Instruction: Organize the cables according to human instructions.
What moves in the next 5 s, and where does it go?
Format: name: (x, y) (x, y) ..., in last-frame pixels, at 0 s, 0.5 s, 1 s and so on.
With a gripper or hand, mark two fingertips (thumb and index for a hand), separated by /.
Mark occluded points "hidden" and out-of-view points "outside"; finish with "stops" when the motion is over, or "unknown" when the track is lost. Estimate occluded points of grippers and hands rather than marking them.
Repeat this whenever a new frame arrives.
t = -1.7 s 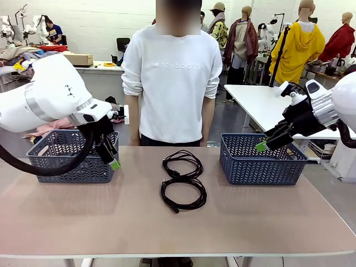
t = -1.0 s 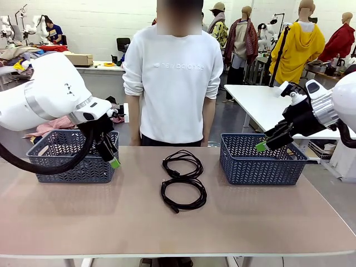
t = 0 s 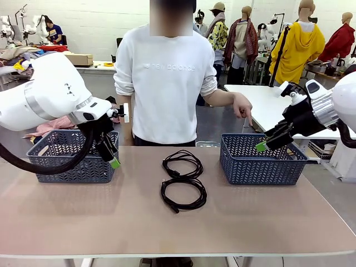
hand on the left: (132, 151)/(128, 157) (130, 151)/(126, 157) (131, 151)/(127, 157) (136, 151)/(132, 157) (138, 151)/(134, 157) stops
hand on the right: (244, 116)/(251, 126) (244, 119)/(251, 130) (245, 122)/(252, 133) (247, 123)/(254, 133) outside outside outside outside (249, 123)/(255, 133) stops
robot's right gripper: (267, 136)/(258, 148) (267, 136)/(258, 148) (267, 136)/(258, 148) (256, 142)/(245, 154) (230, 153)/(217, 164) (209, 165)/(195, 177) (206, 167)/(192, 180) (206, 168)/(192, 180) (192, 176)/(178, 189) (184, 184)/(169, 197) (178, 194)/(163, 207)

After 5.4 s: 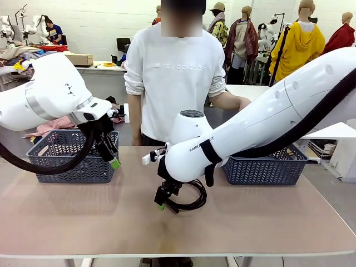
coiled black cable: (184, 195) (184, 195) (184, 195) (182, 194) (182, 187) (189, 175) (197, 163) (221, 149) (244, 137) stops
hand on the left: (140, 151)/(136, 157) (140, 151)/(136, 157) (140, 151)/(137, 157) (141, 150)/(137, 156) (142, 148)/(138, 154) (143, 145)/(140, 151) (144, 142)/(142, 148) outside outside outside outside
robot's right gripper: (176, 196)/(161, 209) (174, 194)/(159, 207) (172, 196)/(161, 206) (169, 200)/(166, 203) (168, 200)/(166, 202) (167, 199)/(165, 201) (188, 182)/(187, 184) (234, 158)/(235, 160) (253, 150)/(254, 152) stops

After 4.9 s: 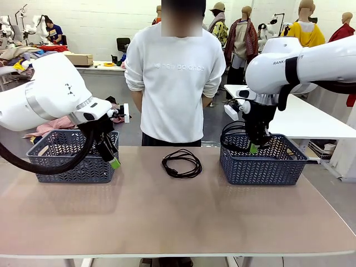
coiled black cable: (244, 137) (248, 136) (250, 137) (251, 141) (252, 151) (253, 162) stops
robot's right gripper: (252, 150)/(254, 152) (254, 147)/(256, 149) (256, 148)/(257, 149) (258, 151)/(259, 152) (256, 149)/(259, 155) (255, 143)/(260, 155) (255, 144)/(260, 155) (255, 144)/(260, 155) (254, 144)/(259, 155) (245, 136)/(245, 147) (240, 139)/(234, 151)

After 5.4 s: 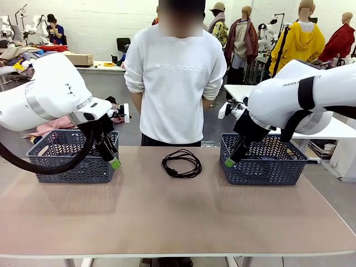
hand on the left: outside outside outside (133, 126)/(126, 127) (102, 122)/(93, 129) (95, 123)/(87, 132) (98, 125)/(90, 135) stops
robot's left gripper: (117, 166)/(116, 152) (117, 166)/(116, 152) (117, 166)/(116, 152) (117, 166)/(116, 152) (117, 166)/(116, 152) (117, 166)/(116, 152) (116, 165)/(117, 150) (135, 158)/(144, 143) (152, 164)/(165, 152) (155, 166)/(169, 156) (156, 166)/(169, 156)

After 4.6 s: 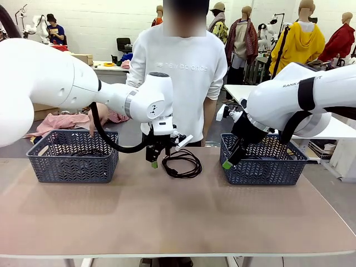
coiled black cable: (182, 164) (182, 164) (182, 164) (182, 164) (182, 164) (182, 164) (182, 164) (181, 163) (171, 156) (152, 140) (133, 124)
robot's left gripper: (155, 166)/(169, 156) (156, 167)/(169, 156) (156, 168)/(170, 158) (160, 170)/(175, 161) (161, 172)/(176, 164) (161, 173)/(174, 166) (165, 172)/(171, 169) (168, 171)/(168, 170) (167, 169)/(169, 168) (161, 149)/(162, 148) (139, 132)/(140, 131)

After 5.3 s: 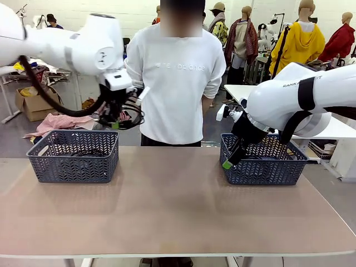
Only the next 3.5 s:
coiled black cable: (122, 114) (100, 124) (86, 130) (87, 134) (89, 155) stops
robot's left gripper: (119, 127)/(119, 126) (92, 138)/(93, 136) (82, 142)/(83, 141) (83, 145)/(84, 144) (82, 148)/(85, 141) (82, 149)/(87, 135) stops

